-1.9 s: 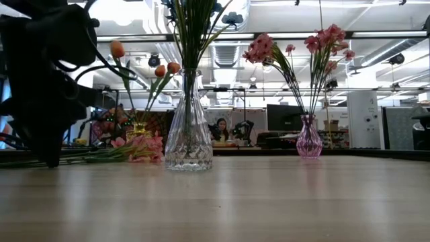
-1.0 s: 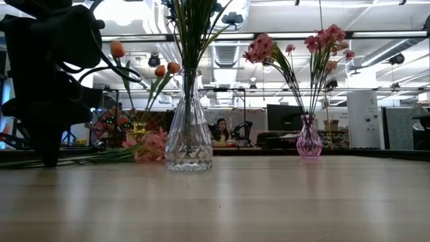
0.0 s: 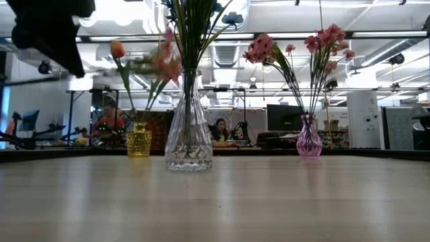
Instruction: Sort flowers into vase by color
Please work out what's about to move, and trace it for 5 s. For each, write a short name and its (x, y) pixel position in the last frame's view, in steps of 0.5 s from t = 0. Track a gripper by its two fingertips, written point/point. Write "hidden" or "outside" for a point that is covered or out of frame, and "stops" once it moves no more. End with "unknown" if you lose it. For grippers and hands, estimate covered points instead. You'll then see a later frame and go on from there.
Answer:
pink flower bunch: (116, 68) (98, 15) hidden hidden hidden hidden hidden hidden hidden hidden hidden
robot's left gripper: (81, 79)/(81, 79) (102, 16)/(102, 16) outside outside outside outside outside outside outside outside outside

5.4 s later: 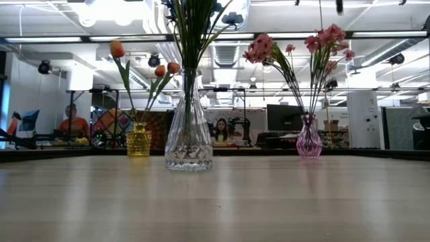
pink flower bunch: (339, 1) (322, 6) (306, 11) (304, 22) (305, 31) (304, 38) (303, 42) (302, 45) (302, 47) (301, 51) (300, 52)
robot's right gripper: outside outside outside (299, 21)/(299, 21) (303, 30)/(303, 30) (300, 40)/(300, 40) (299, 45)/(299, 45) (300, 45)/(300, 45) (301, 44)/(301, 44) (299, 51)/(299, 51) (299, 51)/(299, 51)

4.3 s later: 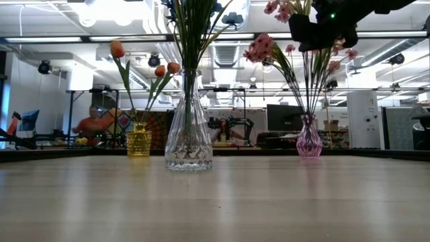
pink flower bunch: (302, 50) (300, 52) (299, 54) (298, 57) (296, 67) stops
robot's right gripper: (301, 48)/(301, 48) (299, 51)/(299, 51) (297, 51)/(297, 51) (293, 50)/(301, 52) (294, 49)/(305, 51) (295, 38)/(305, 41) (292, 2)/(298, 10) outside outside outside outside

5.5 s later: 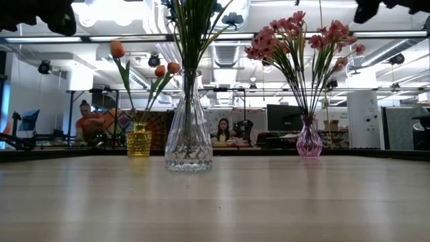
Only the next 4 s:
robot's left gripper: outside (82, 21)/(65, 13) (90, 35)/(76, 30) stops
robot's right gripper: outside outside/(343, 13) (350, 26)/(339, 35) (350, 31)/(338, 40) stops

